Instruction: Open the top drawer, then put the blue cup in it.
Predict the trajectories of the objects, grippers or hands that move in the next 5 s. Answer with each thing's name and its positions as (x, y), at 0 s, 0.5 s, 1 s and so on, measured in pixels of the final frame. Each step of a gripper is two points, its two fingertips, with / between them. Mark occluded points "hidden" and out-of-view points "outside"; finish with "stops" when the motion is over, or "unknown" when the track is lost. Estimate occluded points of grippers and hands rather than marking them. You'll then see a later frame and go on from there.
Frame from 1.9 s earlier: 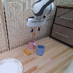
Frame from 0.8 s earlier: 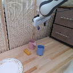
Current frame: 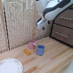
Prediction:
brown fabric drawer: (65, 18) (65, 18) (65, 18) (65, 18) (65, 18) (65, 18) (65, 18) (65, 18) (65, 18) (64, 18) (63, 19)
gripper: (49, 24)/(44, 29) (48, 22)/(44, 27) (50, 20)/(47, 26) (53, 19)/(50, 25) (57, 18)/(54, 24) (63, 15)/(60, 22) (69, 15)/(65, 21) (70, 16)/(67, 23) (69, 18)/(68, 21) (67, 19)/(66, 20) (63, 20)/(62, 21)

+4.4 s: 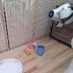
brown fabric drawer: (64, 18) (63, 19) (62, 20) (61, 21) stops
gripper: (68, 19)/(67, 20) (64, 20)/(63, 21) (61, 21)/(60, 22) (59, 23)/(58, 24) (60, 20)/(57, 24) (59, 21)/(54, 27) (57, 24)/(52, 30) (56, 29)/(51, 34) (56, 32)/(50, 37) (56, 34)/(50, 38) (53, 38)/(46, 41)

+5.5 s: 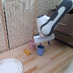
blue cup: (40, 50) (40, 50) (39, 50) (39, 50) (39, 49) (38, 45) (37, 38) (35, 30) (37, 24) (41, 18) (44, 12)
gripper: (49, 43)/(42, 45) (46, 46)/(40, 47) (47, 48)/(41, 48) (45, 48)/(42, 49) (42, 49)/(42, 49) (42, 44)/(42, 44) (40, 38)/(39, 38) (38, 30)/(38, 30) (40, 23)/(40, 23) (45, 19)/(44, 19) (48, 12)/(47, 12)

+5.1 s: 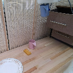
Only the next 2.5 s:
blue cup: (45, 10) (50, 3) (58, 0) (63, 1) (64, 6) (65, 9)
gripper: (48, 11)/(48, 11) (53, 2)/(53, 2) outside outside (69, 1)/(69, 1) outside

